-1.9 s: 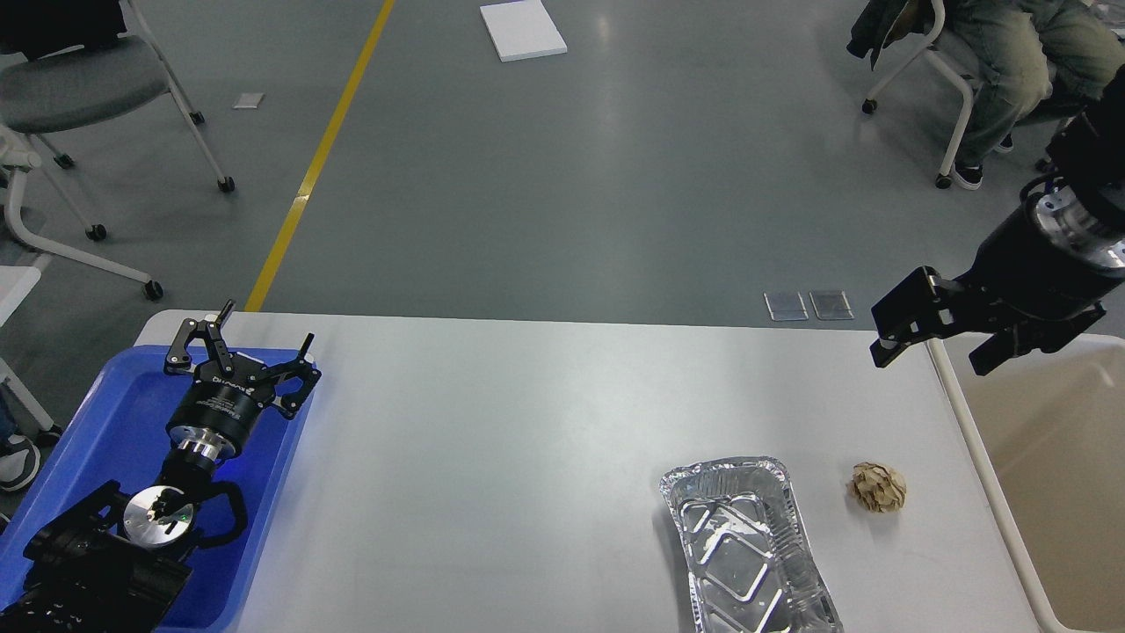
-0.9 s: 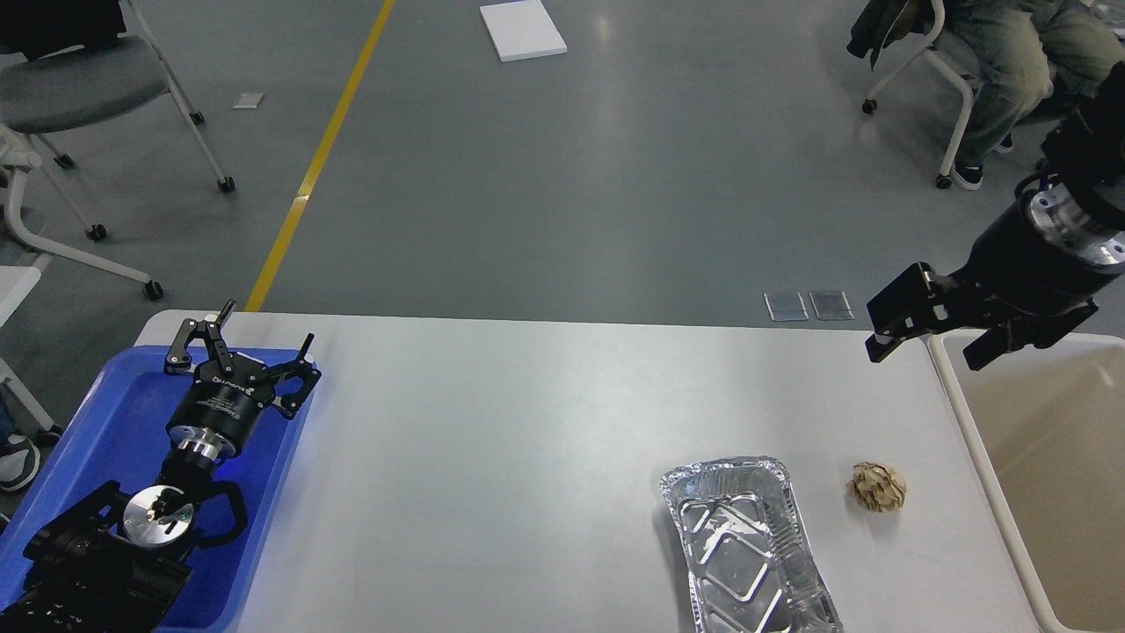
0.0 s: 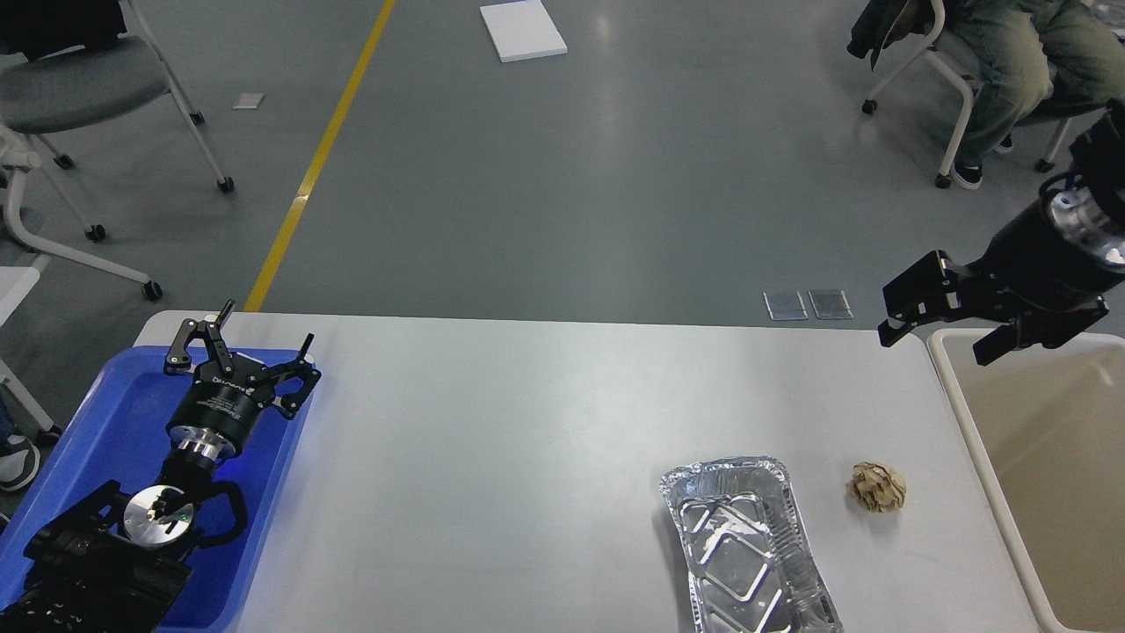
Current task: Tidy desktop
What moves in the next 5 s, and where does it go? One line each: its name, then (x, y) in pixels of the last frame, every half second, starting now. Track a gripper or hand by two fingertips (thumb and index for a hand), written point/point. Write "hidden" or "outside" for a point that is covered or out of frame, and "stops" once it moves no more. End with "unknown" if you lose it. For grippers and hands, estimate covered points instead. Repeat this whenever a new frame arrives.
aluminum foil tray: (751, 556) (751, 556) (751, 556) (751, 556) (751, 556) (751, 556) (751, 556) (749, 557) (756, 543) (784, 493) (837, 418)
robot's right gripper: (869, 321)/(952, 340) (892, 314)/(974, 338) (837, 378)/(914, 388) (777, 461)/(847, 461) (766, 510)/(832, 508) (752, 545)/(807, 536) (761, 546)/(787, 540) (775, 545)/(775, 545) (779, 539)/(779, 539) (806, 474)/(806, 474) (867, 388)/(867, 388)

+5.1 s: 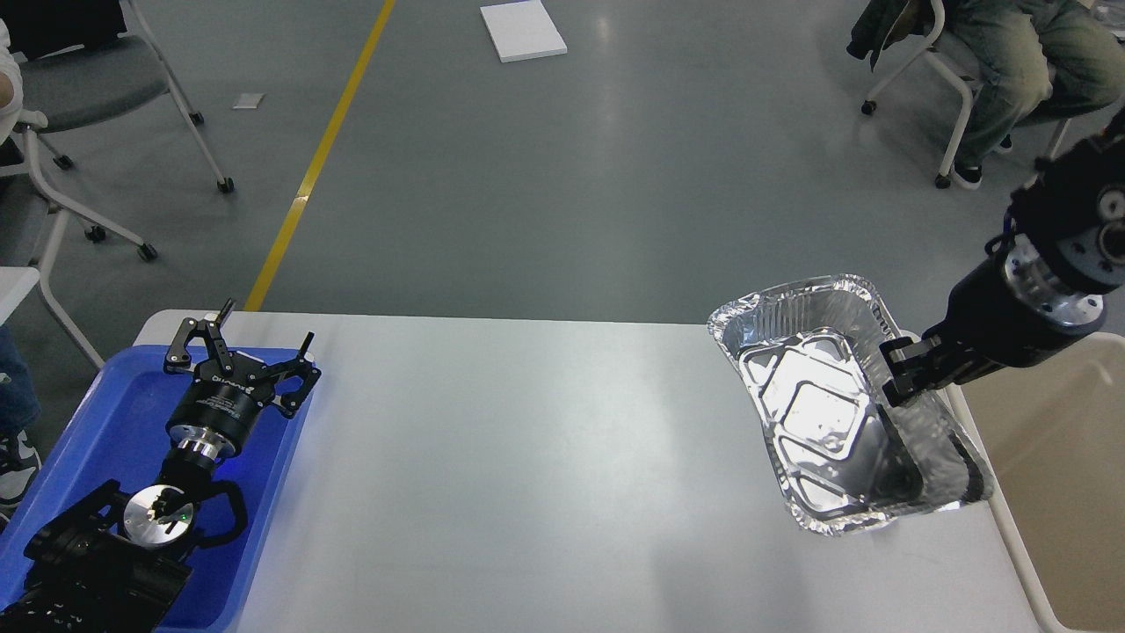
aluminum foil tray: (847, 404) (877, 361) (943, 295) (1069, 311) (1120, 359) (1117, 398) (1112, 436) hidden hidden hidden hidden
human hand: outside outside outside outside outside outside (69, 197)/(62, 220) (31, 163)/(52, 171) (59, 188)/(85, 188) (82, 193)/(98, 195) (48, 196)/(64, 199)
robot's right gripper: (877, 378)/(877, 378) (900, 331)/(900, 331) (964, 288)/(964, 288) (1089, 318)/(1089, 318) outside outside outside outside outside outside (1047, 55)/outside

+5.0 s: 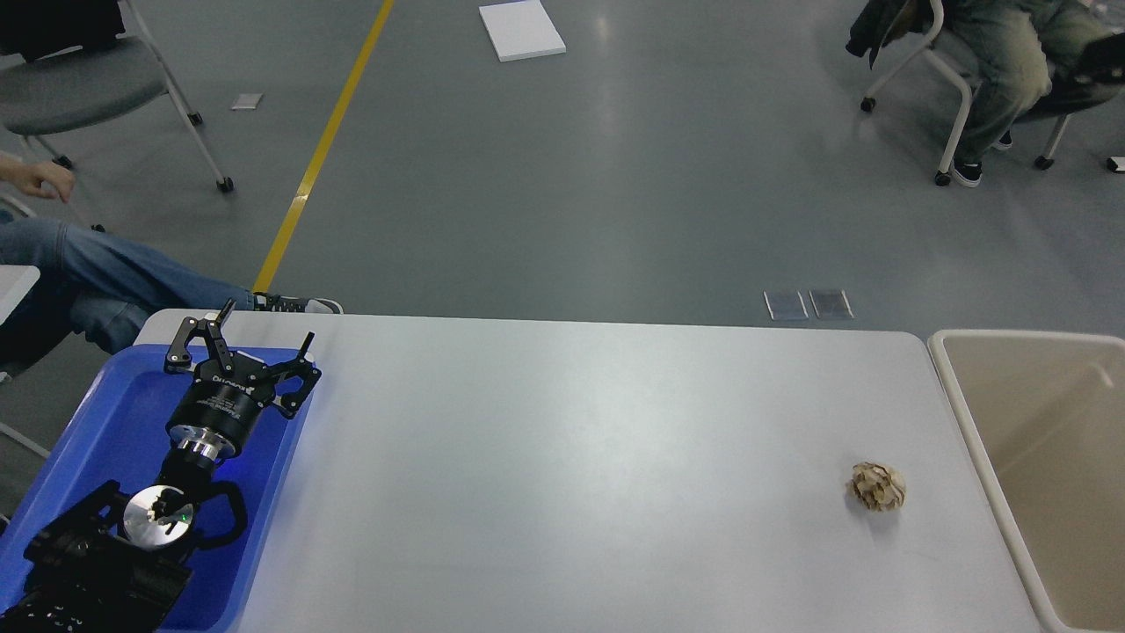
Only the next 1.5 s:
human hand: (49, 195)/(65, 199) (31, 205)/(48, 209) (39, 195)/(35, 204) (21, 165)/(12, 179)
robot's right gripper: (1058, 57)/outside (875, 90)/(966, 90) (847, 201)/(933, 200) (857, 254)/(941, 256)

